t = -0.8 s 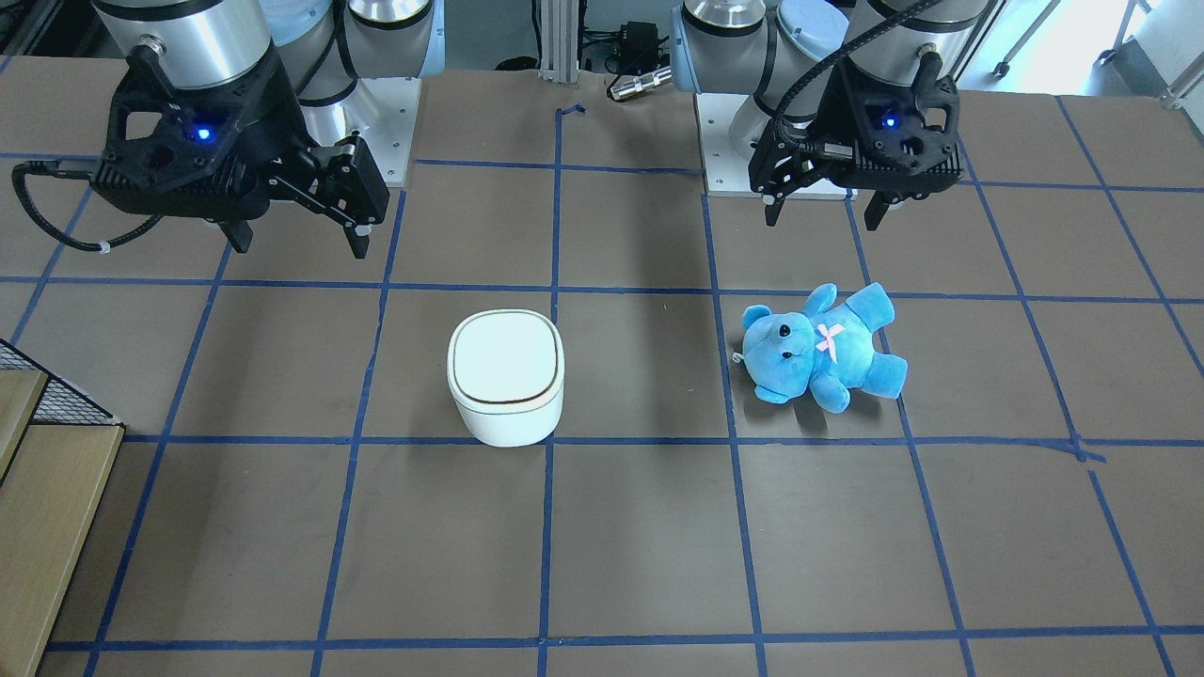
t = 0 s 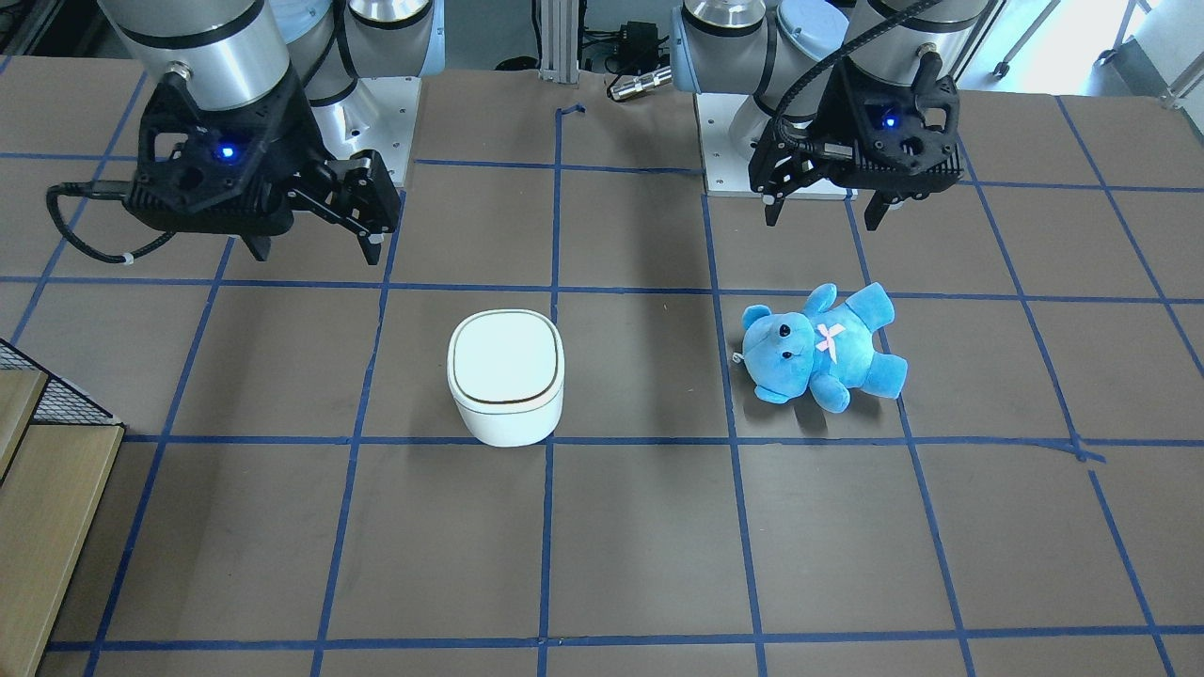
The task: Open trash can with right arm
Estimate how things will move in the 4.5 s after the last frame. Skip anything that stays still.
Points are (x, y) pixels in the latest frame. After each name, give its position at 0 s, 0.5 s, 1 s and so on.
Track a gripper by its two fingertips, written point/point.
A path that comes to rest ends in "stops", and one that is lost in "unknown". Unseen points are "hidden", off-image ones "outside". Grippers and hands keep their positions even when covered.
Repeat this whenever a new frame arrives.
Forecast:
robot's right gripper: (371, 256)/(269, 250) (453, 301)/(400, 300) (486, 345)/(486, 345) (490, 356)/(490, 356) (486, 356)/(486, 356) (492, 323)/(457, 323) (479, 265)/(385, 262) (384, 262)/(281, 259) (348, 260)/(242, 256) (346, 258)/(240, 255)

